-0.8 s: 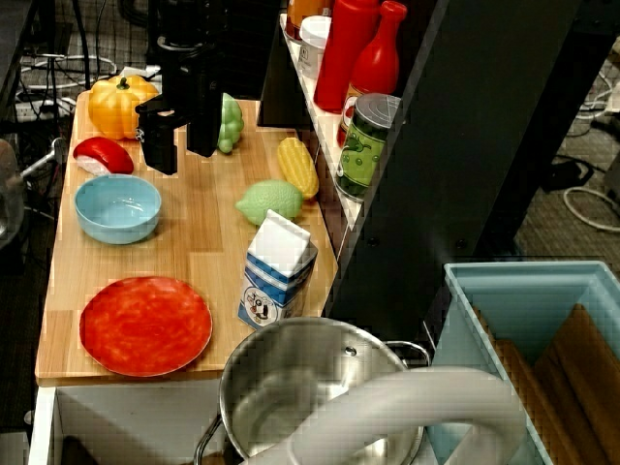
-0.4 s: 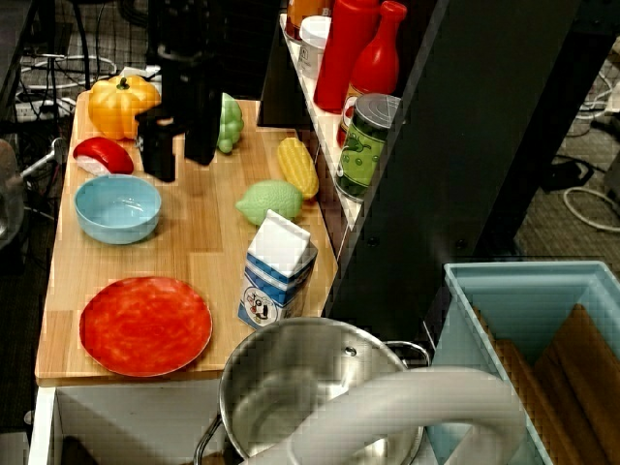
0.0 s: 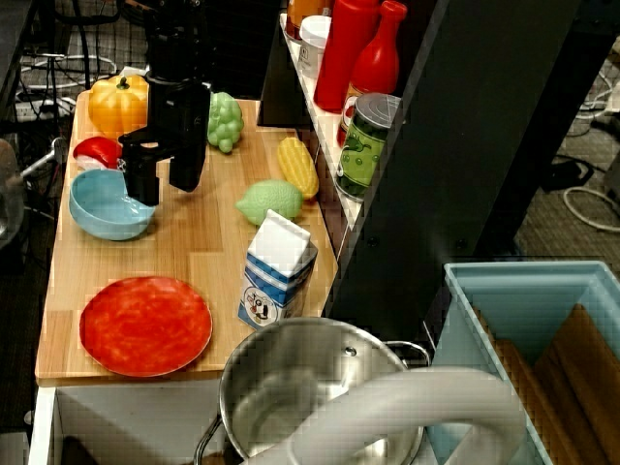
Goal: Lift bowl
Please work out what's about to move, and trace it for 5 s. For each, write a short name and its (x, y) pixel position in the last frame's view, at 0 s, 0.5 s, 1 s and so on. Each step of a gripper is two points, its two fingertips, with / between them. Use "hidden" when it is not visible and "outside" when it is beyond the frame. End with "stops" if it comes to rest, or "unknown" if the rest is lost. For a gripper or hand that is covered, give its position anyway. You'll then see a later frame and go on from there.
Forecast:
light blue bowl: (113, 204) (106, 194) (102, 189) (108, 201) (104, 197) (111, 172) (116, 139) (123, 102) (127, 88) (130, 80) (133, 72)
black robot gripper: (146, 203)/(183, 189) (131, 215)/(169, 200) (128, 213)/(159, 204) (141, 201)/(150, 198) (138, 196)/(147, 193) (146, 162)/(157, 160) (153, 126)/(163, 124) (161, 87)/(171, 85) (165, 73)/(175, 71) (168, 65)/(178, 63) (170, 58)/(180, 56)

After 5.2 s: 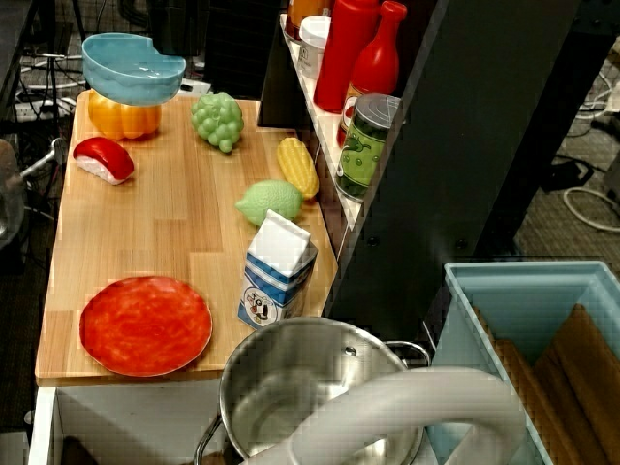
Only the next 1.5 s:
light blue bowl: (134, 69) (135, 62) (138, 55) (138, 50)
black robot gripper: (171, 55)/(181, 53) (173, 48)/(182, 46) (174, 41)/(184, 39) (175, 36)/(185, 34)

